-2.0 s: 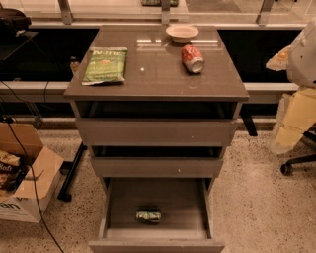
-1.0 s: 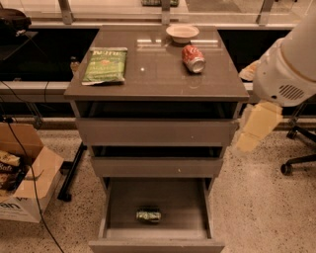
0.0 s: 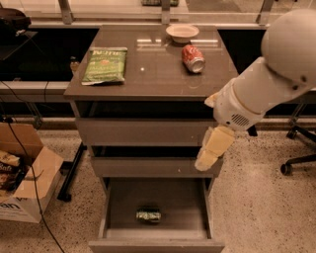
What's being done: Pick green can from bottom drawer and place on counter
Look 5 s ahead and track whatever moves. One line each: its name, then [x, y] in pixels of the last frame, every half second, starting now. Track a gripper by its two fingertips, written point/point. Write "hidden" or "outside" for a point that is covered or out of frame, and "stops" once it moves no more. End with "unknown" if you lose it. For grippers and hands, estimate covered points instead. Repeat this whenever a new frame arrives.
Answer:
robot gripper with yellow fingers: [200, 168]/[205, 102] [197, 168]/[205, 104] [189, 172]/[200, 112] [181, 177]/[195, 123] [172, 182]/[189, 134] [166, 186]/[185, 142] [163, 187]/[182, 145] [157, 192]/[174, 152] [151, 197]/[166, 159] [146, 200]/[160, 163] [146, 203]/[160, 166]

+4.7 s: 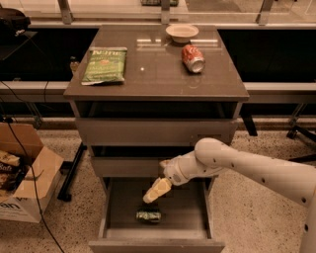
robot gripper with yellow fingers: [146, 200]/[160, 163] [146, 204]/[160, 168] [147, 209]/[160, 174] [147, 211]/[161, 178] [147, 213]/[161, 181] [146, 215]/[160, 184] [145, 216]/[159, 186] [146, 221]/[159, 190] [146, 224]/[159, 193] [146, 225]/[159, 196] [145, 226]/[159, 199]

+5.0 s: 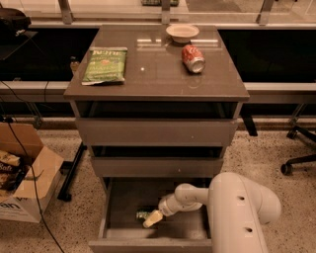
green can: [149, 215] [149, 215] [147, 215] [144, 218] [142, 217] [141, 213] [141, 210] [145, 210] [147, 205] [149, 198] [149, 190]
robot gripper with yellow fingers: [145, 226]/[159, 199] [143, 228]/[156, 201] [143, 226]/[153, 205] [142, 225]/[149, 211] [141, 225]/[148, 210] [141, 221]/[148, 206] [141, 219]/[147, 203] [145, 220]/[149, 201] [149, 215]/[151, 195] [151, 209]/[153, 187] [152, 202]/[153, 179]

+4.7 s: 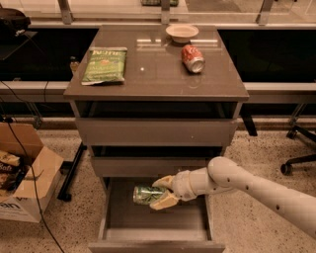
green can: [149, 195] [149, 188] [149, 181] [149, 172] [148, 157] [136, 138] [133, 131] [135, 124] [139, 108] [143, 88] [148, 69]
robot gripper with yellow fingers: [152, 207]/[153, 185] [152, 200]/[153, 177] [152, 193]/[152, 169] [152, 184]/[152, 159] [152, 169]/[150, 143] [143, 151]/[139, 123] [140, 144]/[135, 116] [141, 137]/[137, 109] [144, 122]/[141, 92] [147, 101]/[145, 73] [151, 82]/[149, 53]

